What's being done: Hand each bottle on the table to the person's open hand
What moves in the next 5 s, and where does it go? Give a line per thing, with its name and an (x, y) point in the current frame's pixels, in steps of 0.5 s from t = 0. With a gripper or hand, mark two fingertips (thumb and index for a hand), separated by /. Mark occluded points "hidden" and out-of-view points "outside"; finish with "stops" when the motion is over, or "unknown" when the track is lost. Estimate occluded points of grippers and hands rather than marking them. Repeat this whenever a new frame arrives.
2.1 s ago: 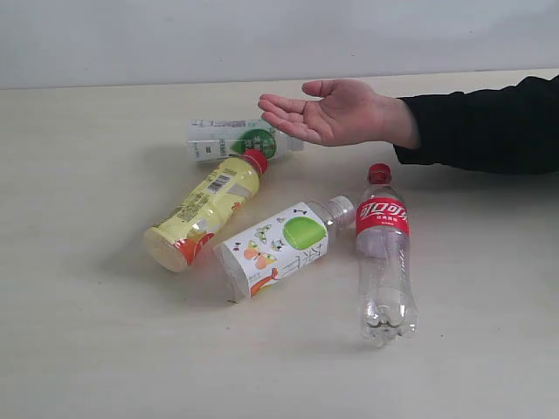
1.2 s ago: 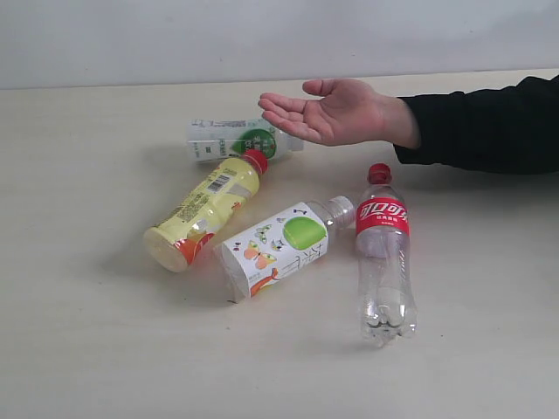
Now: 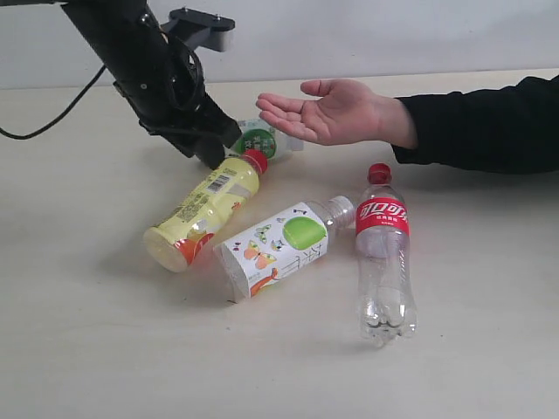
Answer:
yellow bottle with red cap: (204, 211) (204, 211) (204, 211) (208, 213) (207, 217) (224, 168) (240, 118) (288, 84) (318, 79) (306, 103) (309, 112)
person's hand: (300, 87)/(259, 96) (300, 88)/(259, 97) (300, 89)/(259, 98) (300, 89)/(259, 98) (300, 88)/(259, 97) (301, 89)/(259, 98) (301, 90)/(260, 100) (302, 91)/(259, 102) (302, 92)/(258, 104) stops
robot's left gripper: (202, 156)/(225, 169) (205, 181)/(242, 208) (208, 194)/(244, 221) (208, 204)/(243, 231) (204, 215)/(236, 239) (195, 174)/(228, 198) (198, 118)/(243, 131) (314, 93)/(365, 84) (321, 108)/(368, 87) (307, 115)/(350, 93) (301, 117)/(359, 89)

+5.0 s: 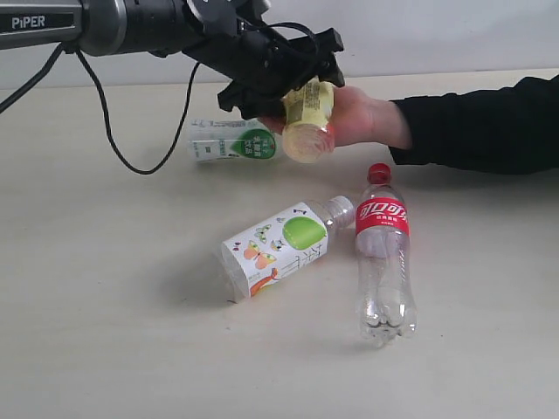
clear bottle with butterfly label: (281, 248) (281, 248) (281, 248) (281, 248) (281, 248) (281, 248) (280, 245) (279, 240) (276, 215) (273, 185) (290, 146)
person's hand: (304, 93)/(259, 107) outside outside outside outside (297, 94)/(259, 107) (295, 98)/(257, 110) (292, 103)/(255, 115) (293, 102)/(255, 115) stops
robot's left gripper: (301, 117)/(359, 89) (288, 87)/(351, 59) (218, 91)/(282, 100) (203, 127)/(247, 149) (254, 177)/(284, 217) (271, 191)/(298, 236) (273, 215)/(296, 259) (270, 235)/(292, 279) (268, 242)/(287, 279) (254, 195)/(293, 223) (312, 103)/(370, 94)

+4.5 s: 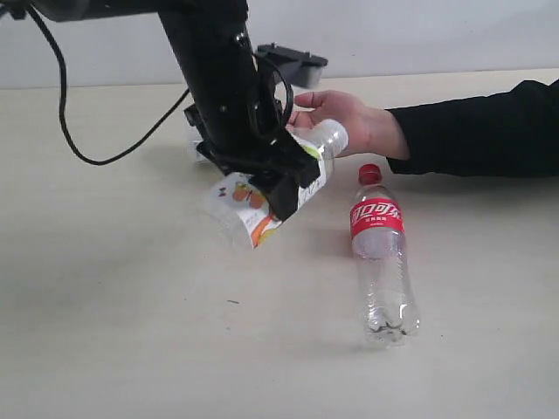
clear bottle with butterfly label: (273, 185) (290, 146) (306, 107) (312, 95) (312, 100) (312, 103) hidden hidden hidden hidden hidden
person's hand: (294, 100)/(255, 113) (295, 99)/(254, 111) (295, 97)/(253, 109) (296, 96)/(253, 108) (296, 95)/(253, 107) (297, 94)/(253, 107) outside outside outside (373, 20)/(343, 26) (292, 96)/(252, 101)
robot's left gripper: (254, 195)/(293, 223) (312, 103)/(370, 94) (327, 106)/(374, 75) (310, 118)/(352, 89) (312, 119)/(354, 91) (303, 127)/(364, 89) (288, 109)/(359, 91) (333, 193)/(427, 214) (369, 260)/(473, 287) (355, 248)/(445, 273) (361, 270)/(446, 294)

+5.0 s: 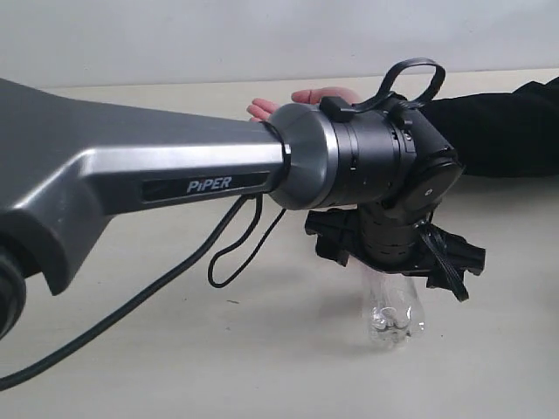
clear cola bottle with red label: (386, 258) (384, 257) (380, 255) (372, 238) (370, 192) (349, 119) (329, 60) (315, 57) (316, 62) (318, 82) (311, 99)
robot's left gripper: (361, 270)/(446, 294) (359, 281)/(437, 305) (373, 289)/(413, 301) (347, 270)/(389, 287) (354, 211)/(394, 240) (344, 134)/(379, 164) (314, 59)/(350, 75) (307, 67)/(343, 79) (322, 87)/(357, 87) (326, 119)/(359, 114) (312, 130)/(358, 104)

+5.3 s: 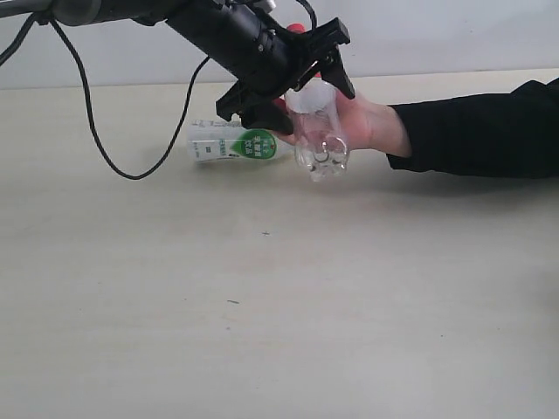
clear cola bottle with red label: (313, 107) (314, 107) (439, 109) hidden hidden hidden hidden hidden hidden hidden hidden
white bottle with green label: (244, 141) (244, 141) (244, 141) (244, 141) (244, 141) (244, 141) (244, 138) (234, 126) (204, 83) (226, 90) (276, 95)
person's hand: (301, 90)/(264, 96) (302, 90)/(266, 91) (411, 73)/(395, 102) outside outside (295, 132)/(258, 137) (296, 130)/(261, 134) (297, 131)/(262, 137) (297, 133)/(259, 141) (298, 131)/(258, 140) (299, 129)/(258, 137)
robot's left gripper: (306, 135)/(366, 102) (285, 137)/(346, 109) (213, 94)/(272, 105) (189, 77)/(222, 122) (213, 92)/(227, 139) (236, 110)/(242, 158) (245, 124)/(251, 169) (242, 127)/(248, 162) (181, 64)/(207, 96) (177, 80)/(222, 90) (258, 104)/(316, 104)

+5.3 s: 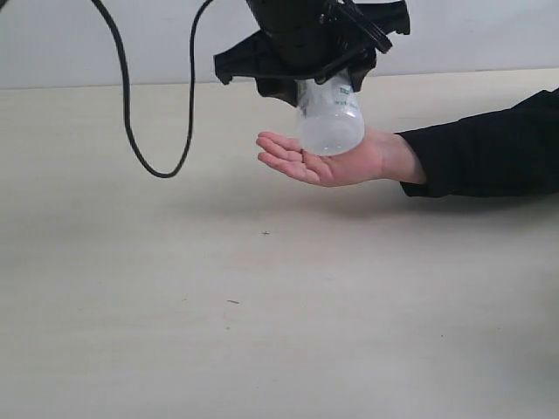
white bottle with green label: (326, 96) (327, 115) (328, 131) (326, 134) (323, 142) (346, 143) (445, 147) hidden hidden hidden hidden
person's hand: (300, 127)/(259, 134) (301, 123)/(261, 130) (301, 120)/(263, 126) (303, 120)/(264, 126) (306, 119)/(268, 125) (323, 117)/(291, 128) (392, 105)/(386, 135) outside outside outside outside
robot's left gripper: (308, 102)/(367, 88) (321, 138)/(374, 123) (315, 139)/(366, 123) (313, 139)/(366, 122) (298, 135)/(371, 116) (297, 80)/(371, 87) (285, 95)/(286, 95) (138, 64)/(139, 64) (89, 91)/(89, 91) outside outside

